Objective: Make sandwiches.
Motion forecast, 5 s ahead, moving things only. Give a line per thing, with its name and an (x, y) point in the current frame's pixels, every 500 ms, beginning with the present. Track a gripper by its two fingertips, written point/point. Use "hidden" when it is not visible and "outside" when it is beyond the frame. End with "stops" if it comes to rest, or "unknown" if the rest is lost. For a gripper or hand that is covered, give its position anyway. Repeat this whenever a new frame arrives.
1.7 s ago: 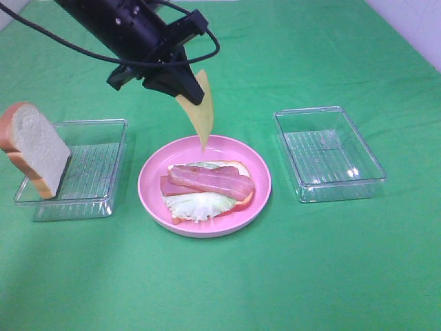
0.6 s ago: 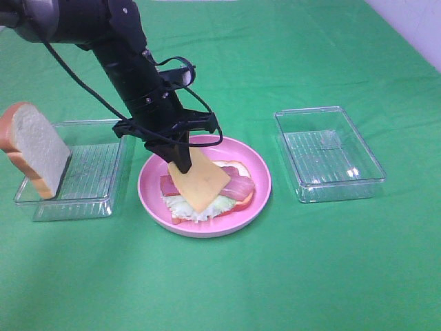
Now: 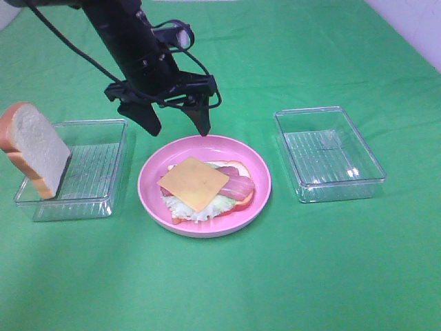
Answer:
yellow cheese slice: (194, 183) (194, 183) (194, 183) (194, 183) (194, 183) (194, 183) (194, 183) (194, 183) (194, 183) (194, 183) (202, 186)
white bread slice: (34, 149) (34, 149) (34, 149) (34, 149) (34, 149) (35, 149) (82, 107) (129, 108) (173, 129) (216, 150) (224, 163)
black robot gripper: (156, 135)/(205, 135) (92, 99)/(146, 100) (34, 79)/(84, 81) (0, 111)/(29, 111) (0, 140)/(41, 141) (6, 141)/(31, 141) (51, 99)/(70, 99) (99, 101)/(117, 100) (144, 122)/(162, 120) (189, 143)/(207, 141) (192, 157)/(209, 155)

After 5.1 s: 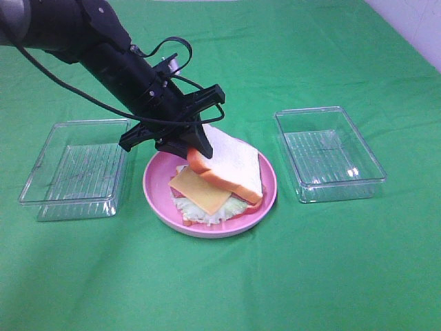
white bread slice: (225, 164) (220, 177) stops
black robot gripper: (192, 159)/(209, 157) (170, 185)/(201, 176) (148, 171)/(185, 169) (83, 98)/(125, 103) outside outside outside outside outside outside outside

